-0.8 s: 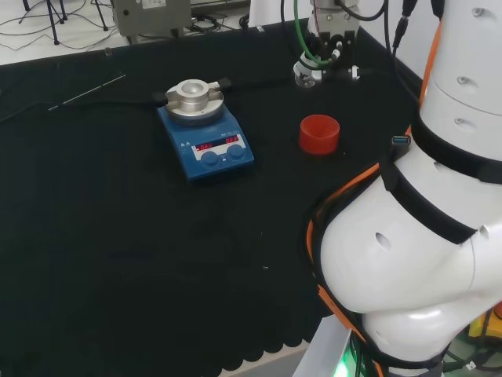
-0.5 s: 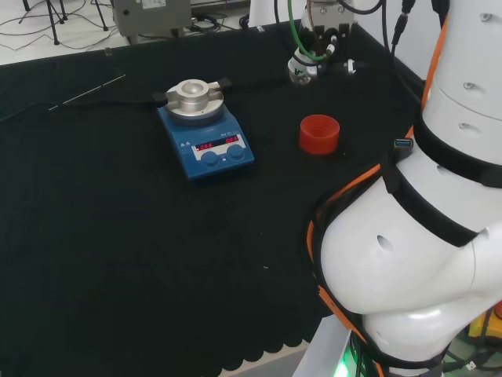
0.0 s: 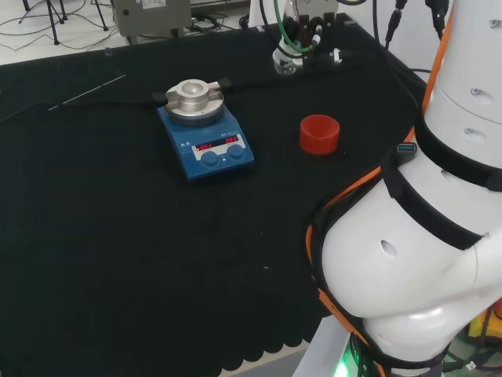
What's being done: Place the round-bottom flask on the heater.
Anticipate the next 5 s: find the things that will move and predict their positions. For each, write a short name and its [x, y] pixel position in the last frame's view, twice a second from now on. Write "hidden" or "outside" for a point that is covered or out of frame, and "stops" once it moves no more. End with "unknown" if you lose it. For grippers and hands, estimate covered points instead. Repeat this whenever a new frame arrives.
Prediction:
clear glass round-bottom flask: [288, 59] [253, 51] [217, 43] [194, 49] [193, 54] [195, 60] [197, 65] [197, 69] [197, 72] [196, 75] [195, 77]
robot's hand: [286, 54] [250, 41] [215, 35] [192, 41] [189, 46] [191, 54] [194, 59] [193, 64] [194, 62] [193, 70] [189, 66]

